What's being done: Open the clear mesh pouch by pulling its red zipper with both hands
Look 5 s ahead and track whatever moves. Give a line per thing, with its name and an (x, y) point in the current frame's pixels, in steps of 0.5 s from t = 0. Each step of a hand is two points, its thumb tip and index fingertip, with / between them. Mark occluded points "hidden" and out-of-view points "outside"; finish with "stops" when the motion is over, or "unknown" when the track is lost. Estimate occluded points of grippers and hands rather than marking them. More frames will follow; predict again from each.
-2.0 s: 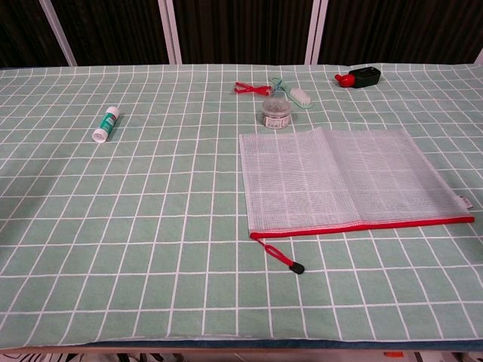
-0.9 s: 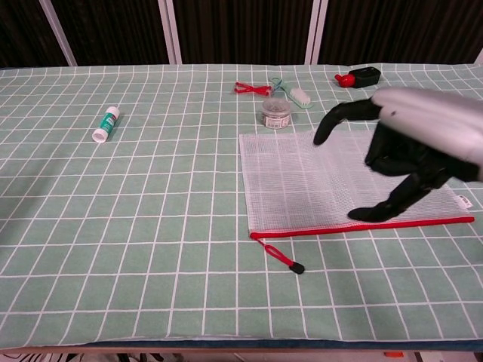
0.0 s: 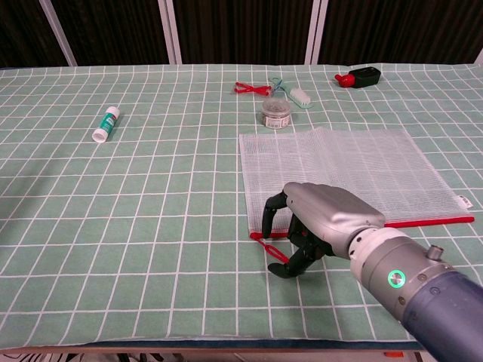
clear mesh pouch with red zipper: (344, 182) (344, 182) (344, 182) (344, 182) (344, 182) (344, 182) (346, 180) (353, 170) (358, 159) (348, 158) (346, 159)
left robot hand: outside outside outside outside outside outside outside outside outside (158, 97)/(189, 50) (205, 101)/(229, 70)
right robot hand: (269, 267)/(266, 236) (272, 262)/(270, 239) (278, 262)/(278, 244) (283, 258)/(285, 246) (287, 257)/(288, 248) (289, 252)/(289, 245) (288, 219)/(287, 213) (279, 144)/(278, 138) (266, 85)/(265, 78) (260, 61)/(258, 53) (264, 56)/(263, 48)

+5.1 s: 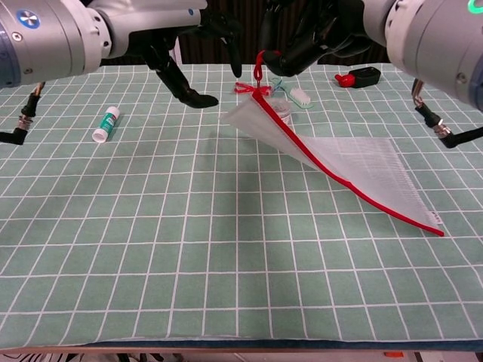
clear mesh pouch with red zipper: (346, 159) (346, 160) (346, 161) (343, 156) (328, 137) (310, 104) (300, 79) (297, 73) (296, 76) (302, 116) (317, 217)
left robot hand: (217, 102)/(239, 75) (253, 106)/(264, 90) (263, 100)/(269, 89) (268, 91)/(271, 79) (275, 64)/(279, 51) (274, 25)/(281, 18) (245, 0)/(253, 0) (197, 0)/(201, 0) (171, 6)/(176, 0) (149, 26)/(155, 1) (105, 62)/(113, 4)
right robot hand: (266, 56)/(264, 48) (271, 55)/(272, 47) (278, 53)/(278, 45) (292, 52)/(292, 44) (313, 63)/(313, 55) (337, 77)/(335, 69) (380, 78)/(380, 69) (448, 63)/(450, 54) (481, 53)/(481, 44) (481, 54)/(481, 44) outside

